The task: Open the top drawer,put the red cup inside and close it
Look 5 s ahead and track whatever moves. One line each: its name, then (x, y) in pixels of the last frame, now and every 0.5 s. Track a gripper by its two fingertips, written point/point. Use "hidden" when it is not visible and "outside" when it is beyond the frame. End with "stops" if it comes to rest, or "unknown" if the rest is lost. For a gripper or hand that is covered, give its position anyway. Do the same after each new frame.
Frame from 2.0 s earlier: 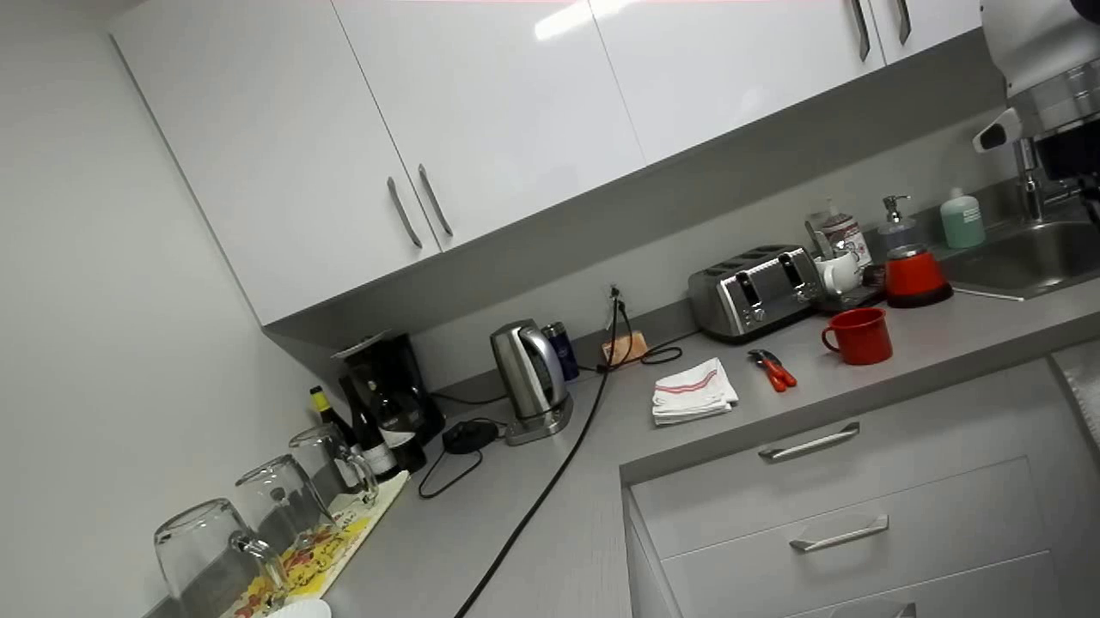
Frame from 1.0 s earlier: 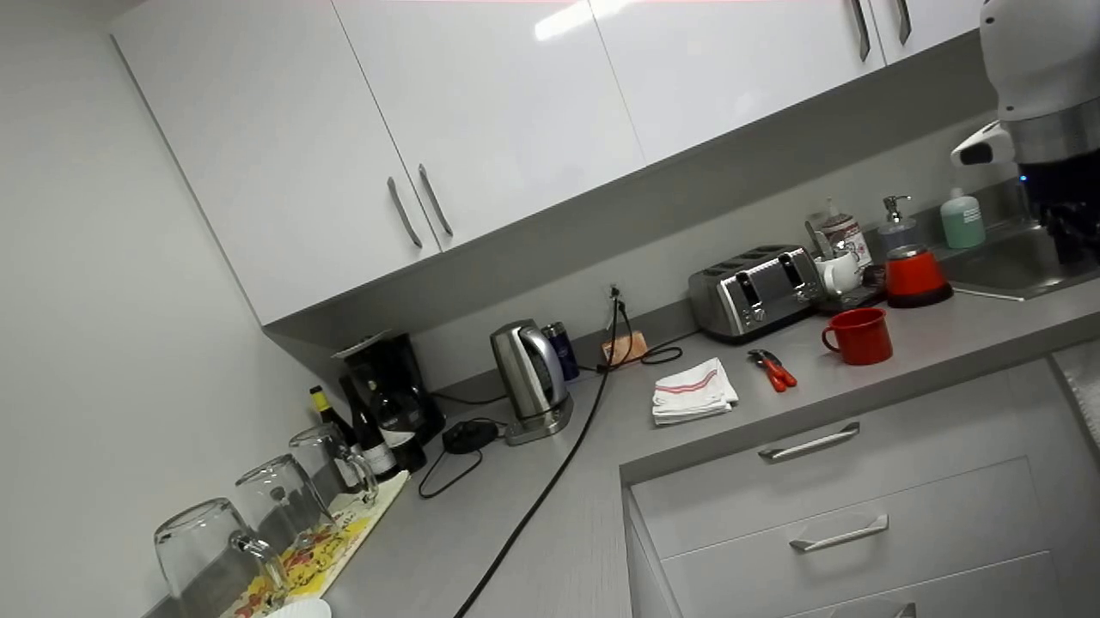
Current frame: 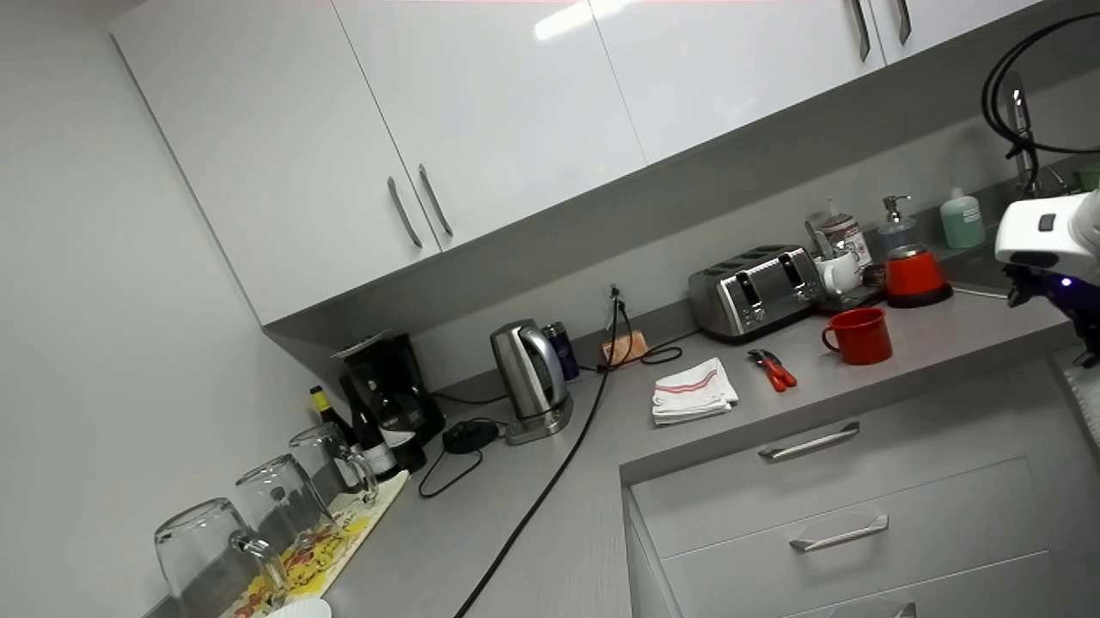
gripper: (1015, 305)/(1076, 360) (1020, 319)/(1080, 375) (1011, 333)/(1068, 394) (1009, 369)/(1058, 433) (957, 381)/(993, 438) (951, 387)/(987, 443) (936, 411)/(969, 464) (905, 426)/(931, 477) (877, 421)/(896, 468) (860, 430)/(872, 464) (845, 429)/(854, 457)

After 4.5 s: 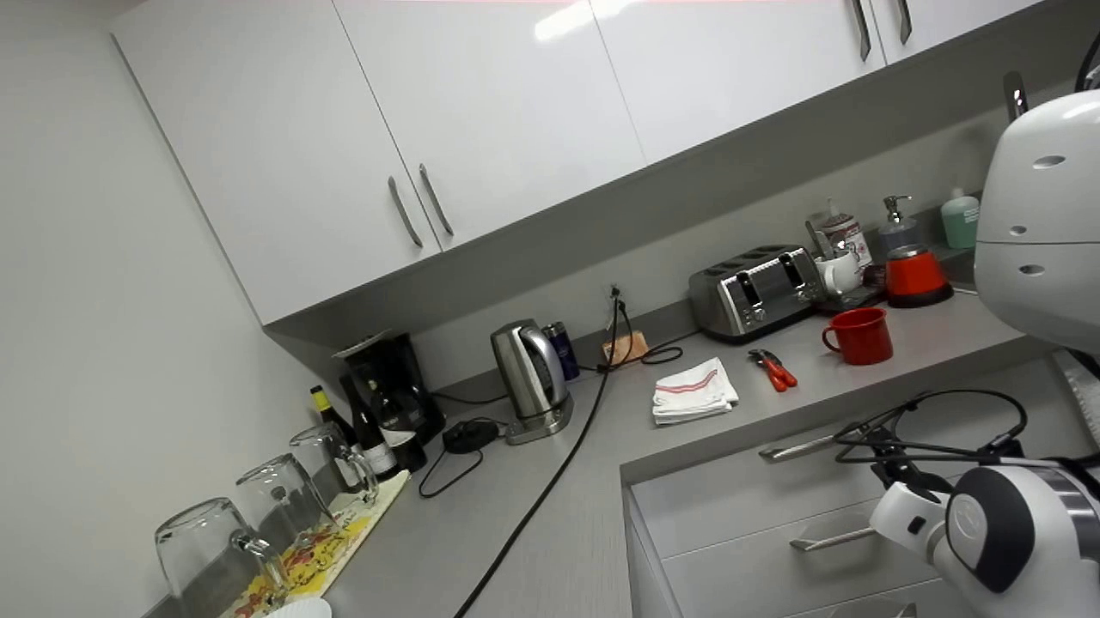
gray drawer: (830, 467) (830, 467) (830, 467) (830, 467) (830, 467) (830, 467) (830, 467) (831, 470) (841, 483) (855, 498) (871, 514)
gripper: (861, 429)/(874, 466) (845, 430)/(855, 458) (832, 427)/(842, 454) (828, 428)/(838, 453) (823, 423)/(831, 443) (826, 429)/(828, 436) (826, 430)/(828, 437) (827, 433)/(829, 440) (835, 442)/(837, 449) (863, 471)/(865, 479) (921, 526)/(924, 536)

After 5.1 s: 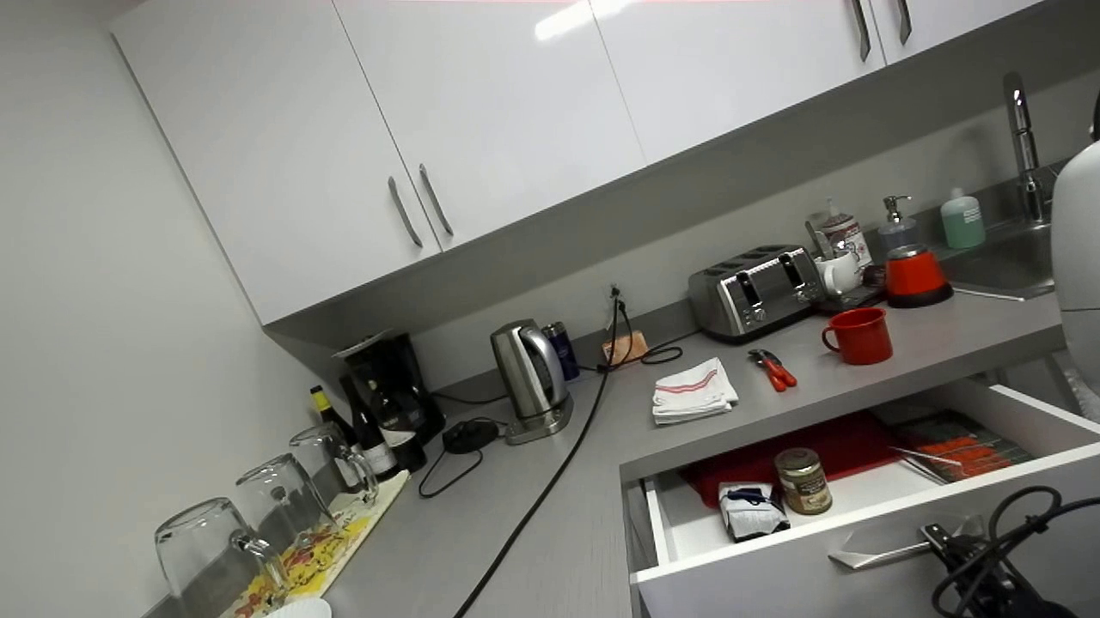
gripper: (925, 529)/(927, 540) (905, 540)/(913, 574) (887, 545)/outside (820, 452)/(825, 527) (816, 364)/(806, 424) (831, 306)/(810, 356) (868, 277)/(839, 320) (899, 283)/(865, 320) (900, 287)/(867, 324) (890, 308)/(859, 345) (871, 295)/(836, 327)

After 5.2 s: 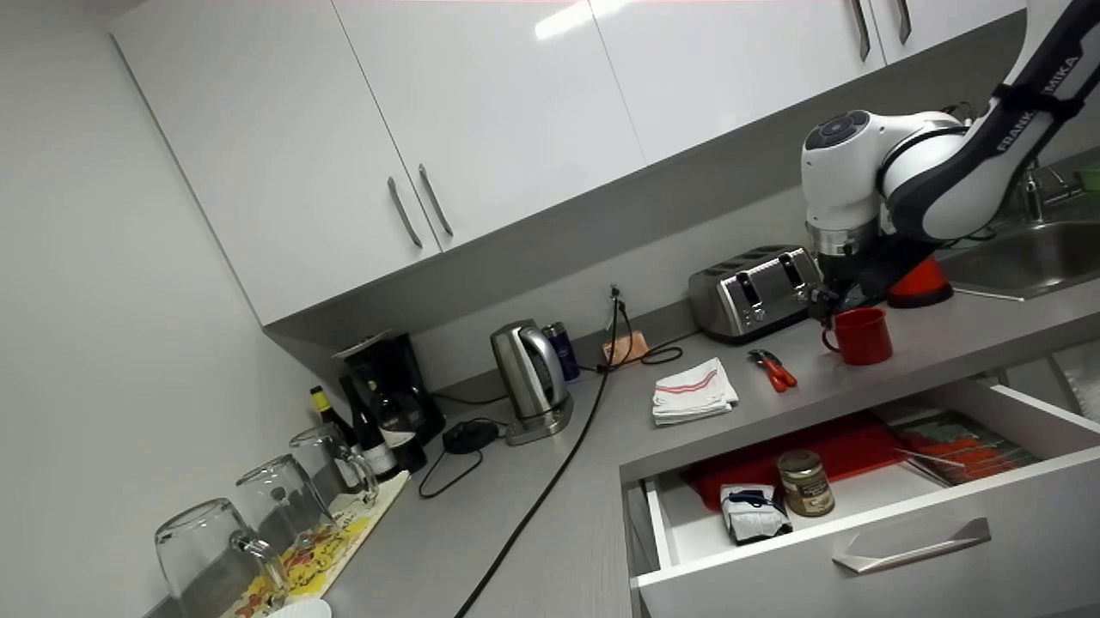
red cup: (858, 336) (858, 336) (858, 336) (858, 336) (858, 336) (851, 345) (839, 359) (827, 373) (837, 399) (852, 429) (868, 458)
gripper: (867, 296)/(831, 326) (856, 303)/(820, 331) (856, 306)/(819, 332) (867, 321)/(831, 348) (858, 340)/(838, 355) (840, 339)/(838, 340) (820, 338)/(818, 340) (812, 378)/(810, 380) (833, 414)/(832, 417) (849, 442)/(849, 445) (865, 472)/(865, 475)

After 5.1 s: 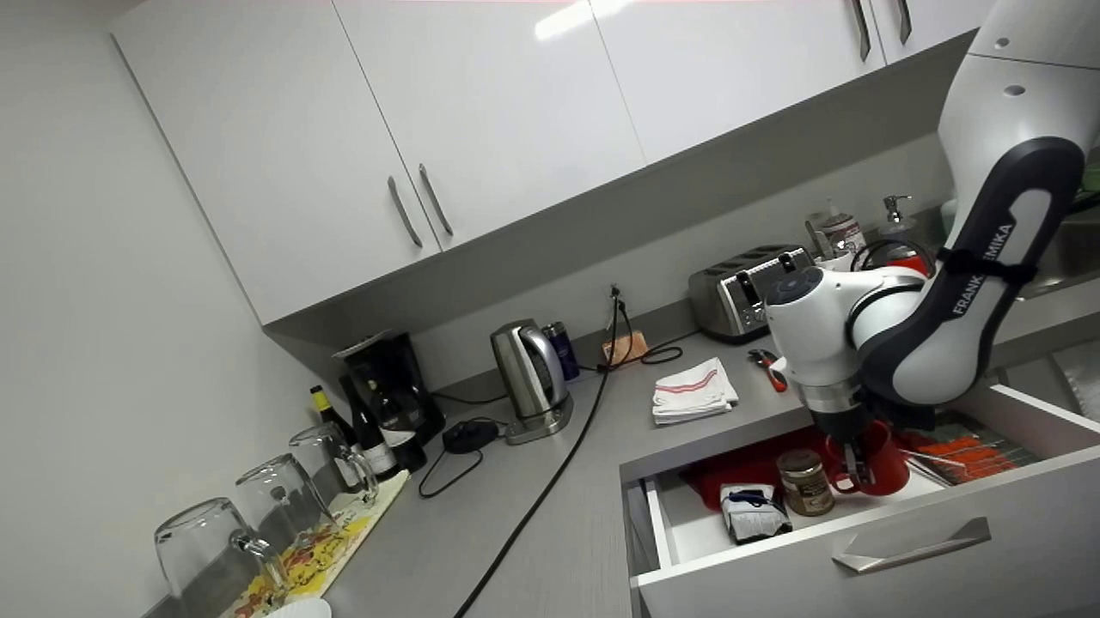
red cup: (870, 462) (872, 470) (875, 479) stops
gripper: (866, 475)/(867, 478) (871, 488)/(871, 491) (872, 495)/(872, 499) (865, 478)/(868, 508) (843, 454)/(844, 488) (825, 427)/(825, 468) (826, 431)/(832, 478) (861, 455)/(879, 510) (907, 489)/(937, 552) (938, 512)/(969, 579) (923, 515)/(928, 579)

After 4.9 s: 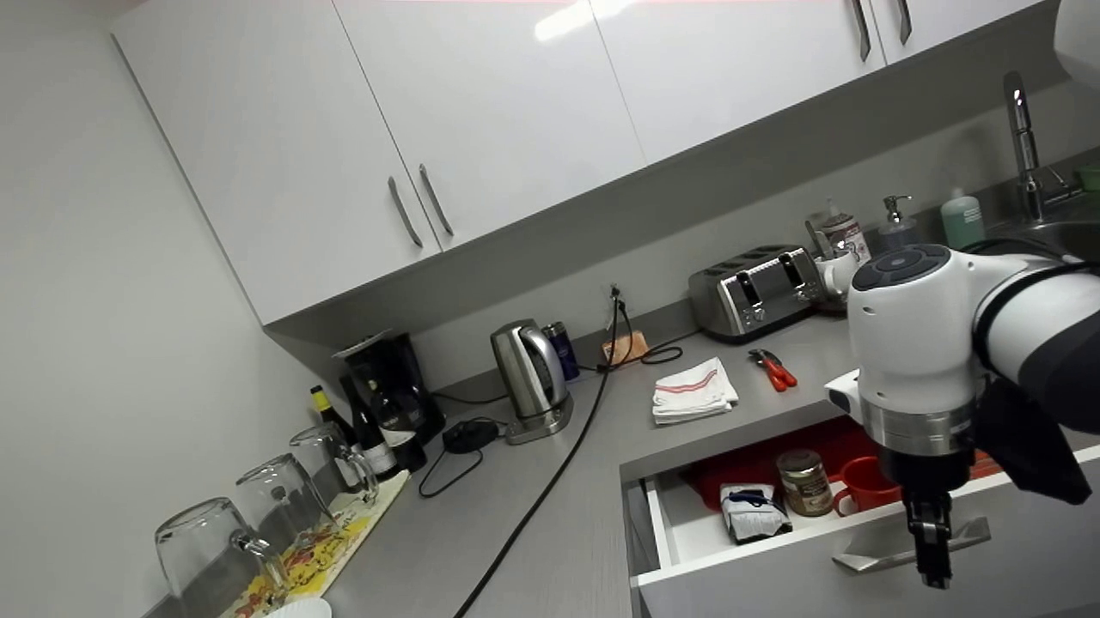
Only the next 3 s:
gray drawer: (875, 518) (873, 517) (869, 513) (864, 508) (857, 500) (841, 483) (832, 472)
red cup: (877, 486) (875, 484) (866, 473) (856, 462) (849, 453) hidden hidden
gripper: (925, 517)/(934, 582) (931, 517)/(924, 580) (938, 518)/(923, 580) (923, 506)/(895, 559) (899, 477)/(862, 519) (866, 438)/(825, 471) (856, 455)/(818, 494)

